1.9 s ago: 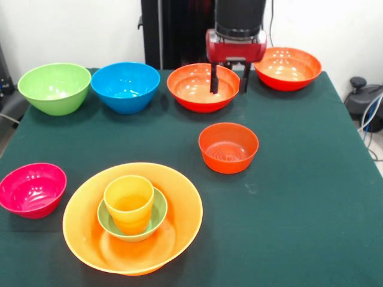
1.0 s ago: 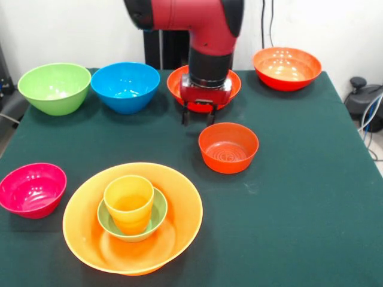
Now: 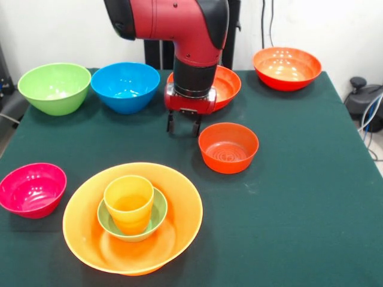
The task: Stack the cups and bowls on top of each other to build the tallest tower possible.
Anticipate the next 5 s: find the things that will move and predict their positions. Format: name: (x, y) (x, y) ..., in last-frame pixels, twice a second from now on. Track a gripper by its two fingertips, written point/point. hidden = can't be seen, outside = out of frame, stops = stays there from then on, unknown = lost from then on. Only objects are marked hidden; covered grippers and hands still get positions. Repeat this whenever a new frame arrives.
small orange bowl: (229, 148) (229, 148) (229, 148) (229, 148) (229, 147) (228, 144) (224, 141) (217, 141) (213, 141) (215, 140) (219, 145)
gripper: (193, 136)/(175, 134) (178, 131)/(158, 127) (171, 111)/(149, 105) (195, 117)/(173, 114) (212, 126)/(190, 123) (222, 141)/(201, 139) (213, 160)/(201, 159) (202, 163)/(202, 163) (206, 169)/(194, 167) (212, 168)/(191, 165) (205, 159)/(184, 156)

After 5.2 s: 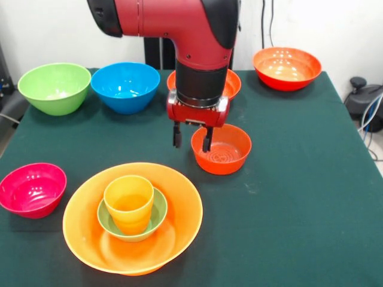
small orange bowl: (221, 148) (221, 148) (221, 148) (221, 148) (224, 142) (224, 132) (220, 129) (214, 133) (205, 138) (200, 143) (208, 131)
gripper: (204, 154)/(182, 150) (203, 121)/(181, 117) (211, 110)/(189, 107) (217, 111)/(196, 109) (220, 126)/(201, 125) (216, 141)/(198, 140) (204, 150)/(197, 149) (199, 154)/(192, 153) (190, 160)/(182, 159) (177, 149)/(176, 149) (182, 112)/(182, 112)

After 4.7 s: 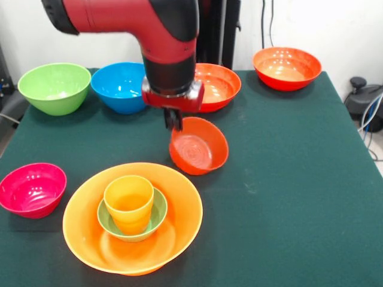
small orange bowl: (199, 146) (215, 121) (230, 117) (216, 103) (166, 83) (140, 124) (136, 182) (120, 197) (102, 193) (100, 186) (124, 164)
gripper: (176, 148)/(176, 148) (183, 111)/(183, 111) (203, 108)/(203, 108) (208, 104)/(208, 104) (147, 81)/(147, 81) (105, 101)/(105, 101) (96, 161)/(96, 161) (91, 196)/(91, 196) (68, 197)/(68, 197) (57, 189)/(57, 189) (74, 179)/(74, 179)

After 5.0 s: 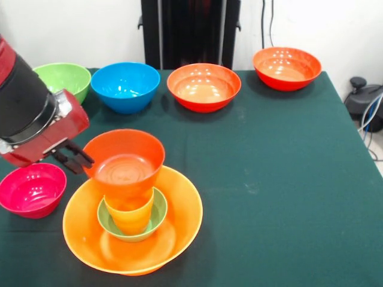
small orange bowl: (124, 164) (139, 155) (137, 164) (134, 169) (125, 170) (120, 170) (116, 170) (116, 170) (119, 169) (127, 172) (134, 174)
gripper: (87, 169)/(87, 169) (106, 161)/(106, 161) (105, 170)/(105, 170) (99, 175)/(99, 175) (91, 174)/(91, 174) (88, 173)/(88, 173) (96, 167)/(72, 182) (97, 167)/(72, 182) (95, 174)/(84, 181) (94, 184)/(94, 184) (101, 182)/(101, 182)

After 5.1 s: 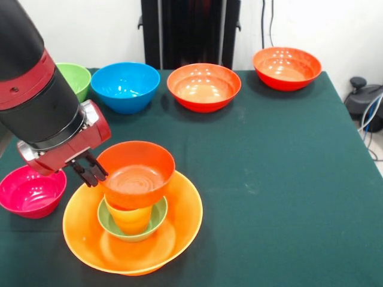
small orange bowl: (135, 175) (134, 175) (129, 180) (122, 183) (114, 182) (115, 175) (139, 167) (143, 167) (139, 169) (130, 175) (125, 179)
gripper: (102, 181)/(102, 181) (101, 177)/(101, 177) (95, 177)/(95, 177) (86, 179)/(86, 179) (79, 178)/(79, 178) (79, 173)/(79, 173) (104, 167)/(104, 167) (111, 171)/(111, 171) (106, 174)/(106, 174) (96, 179)/(96, 179) (98, 181)/(84, 189)

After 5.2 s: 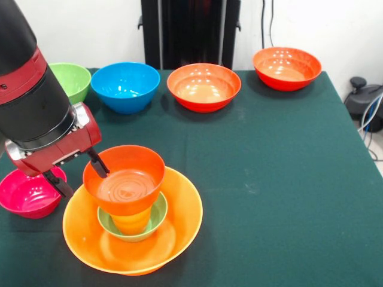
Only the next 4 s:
gripper: (103, 178)/(79, 192) (104, 178)/(78, 192) (96, 157)/(68, 172) (88, 95)/(53, 111) (107, 52)/(68, 63) (159, 40)/(127, 41) (222, 47)/(194, 45) (217, 75)/(191, 72) (195, 111)/(172, 109)

